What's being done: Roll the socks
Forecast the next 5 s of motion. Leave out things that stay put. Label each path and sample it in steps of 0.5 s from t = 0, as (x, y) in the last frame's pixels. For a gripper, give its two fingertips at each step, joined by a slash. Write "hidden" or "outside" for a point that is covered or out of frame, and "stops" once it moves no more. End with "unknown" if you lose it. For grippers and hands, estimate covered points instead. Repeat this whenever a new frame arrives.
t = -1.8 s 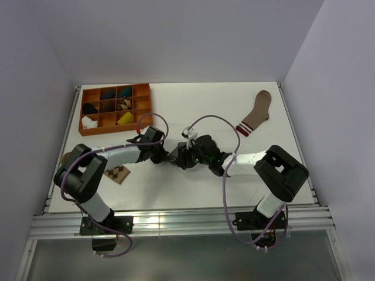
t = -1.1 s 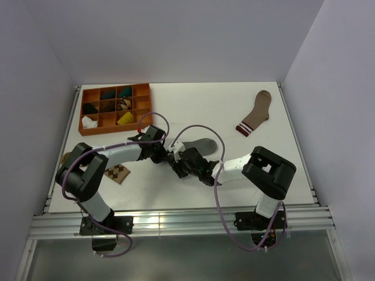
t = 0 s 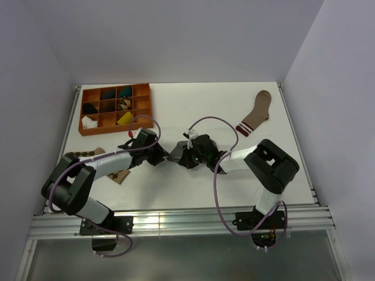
robot's left gripper: (164, 159)/(168, 154) (164, 159)/(168, 154) (164, 161)/(169, 155) (167, 158)/(171, 153) (170, 156)/(171, 155) (171, 155)/(172, 155) stops
robot's right gripper: (179, 162)/(179, 162) (179, 163)/(179, 163) (179, 164)/(179, 164) (179, 164)/(179, 164) (179, 164)/(179, 164) (180, 158)/(185, 156) (177, 161)/(182, 157) stops

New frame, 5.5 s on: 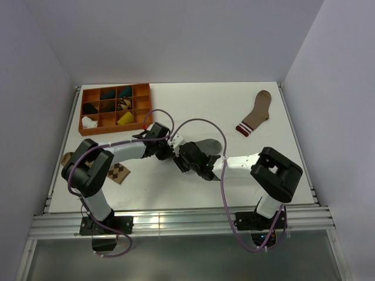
robot's right gripper: (177, 162)/(182, 157) (178, 164)/(183, 160) (182, 161)/(183, 160) (183, 160)/(183, 160) (184, 161)/(184, 161) (184, 162)/(184, 162) (185, 162)/(185, 162) (191, 157)/(194, 158) (201, 149)/(205, 150) (198, 145)/(202, 145) (189, 150)/(194, 147)

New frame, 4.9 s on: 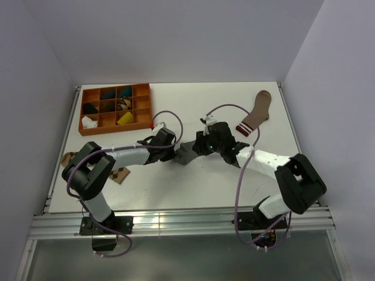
grey sock: (195, 149) (196, 148) (196, 147) (196, 147) (196, 149) (202, 151) (203, 154) (203, 154) (203, 154) (202, 154) (198, 152)
robot's left gripper: (174, 155)/(175, 155) (174, 155)/(175, 155) (174, 155)/(175, 155) (174, 155)/(175, 155) (173, 155)/(175, 154) (168, 154)/(175, 148) (174, 157)/(180, 152) (176, 159)/(182, 154) (179, 156)/(186, 152) (183, 155)/(184, 155) (178, 154)/(178, 154)
robot's right gripper: (193, 148)/(197, 147) (181, 163)/(185, 158) (178, 164)/(182, 158) (178, 164)/(181, 160) (180, 162)/(180, 162) (188, 161)/(188, 161) (189, 162)/(189, 162) (190, 162)/(190, 162) (190, 162)/(190, 162) (190, 162)/(190, 162) (192, 148)/(196, 148)

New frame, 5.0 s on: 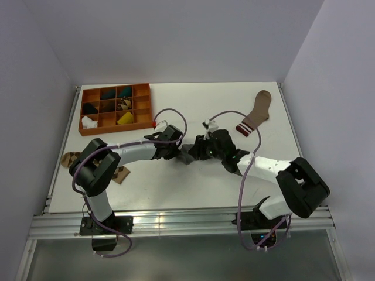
robot's left gripper: (176, 154)/(176, 154) (173, 156)/(174, 156) (173, 156)/(173, 156) (176, 156)/(176, 156) (177, 155)/(177, 155) (177, 155)/(177, 155) (178, 156)/(178, 156) (178, 156)/(179, 156) (164, 157)/(175, 151) (172, 158)/(181, 152) (176, 158)/(185, 153)
robot's right gripper: (189, 151)/(194, 150) (194, 152)/(201, 151) (194, 140)/(201, 140) (194, 142)/(200, 142) (188, 157)/(194, 153) (183, 164)/(189, 158) (180, 163)/(185, 158) (184, 162)/(184, 162) (189, 160)/(189, 160) (191, 162)/(191, 162) (192, 162)/(192, 162)

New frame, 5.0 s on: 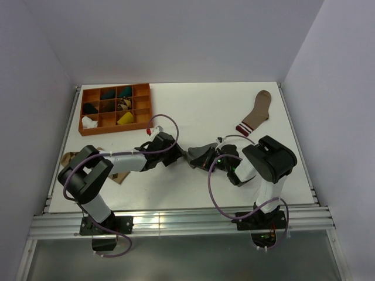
grey sock: (204, 155) (204, 155) (204, 155) (202, 155) (197, 150) stops
robot's left gripper: (176, 159)/(185, 153) (181, 156)/(187, 152) (186, 155)/(186, 155) (181, 155)/(181, 155) stops
robot's right gripper: (192, 162)/(192, 162) (192, 162)/(192, 162) (193, 158)/(195, 159) (205, 146)/(209, 147) (200, 141)/(204, 141) (198, 141)/(202, 141) (188, 154)/(196, 147) (183, 162)/(190, 155) (182, 161)/(189, 154) (186, 158)/(192, 152) (187, 165)/(193, 159)

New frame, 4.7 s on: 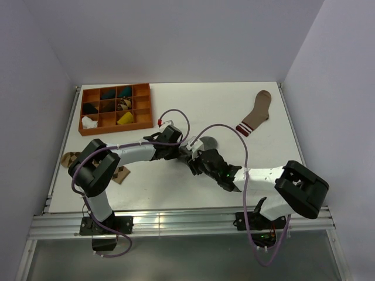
grey sock: (197, 149) (197, 149) (197, 149) (199, 149) (202, 150) (204, 153) (205, 154) (206, 155) (207, 156) (204, 156) (199, 153)
robot's left gripper: (178, 155)/(178, 155) (179, 156)/(179, 156) (179, 156)/(179, 156) (178, 156)/(178, 156) (168, 159)/(175, 153) (174, 158)/(181, 152) (179, 157)/(187, 152) (185, 155)/(190, 151) (190, 153)/(190, 153) (186, 153)/(186, 153) (179, 155)/(179, 155)
robot's right gripper: (186, 162)/(192, 156) (185, 163)/(191, 156) (182, 163)/(188, 157) (185, 163)/(185, 163) (190, 160)/(190, 160) (193, 161)/(193, 161) (193, 162)/(193, 162) (193, 161)/(193, 161) (193, 160)/(195, 161) (201, 145)/(206, 145) (206, 147)/(212, 148)

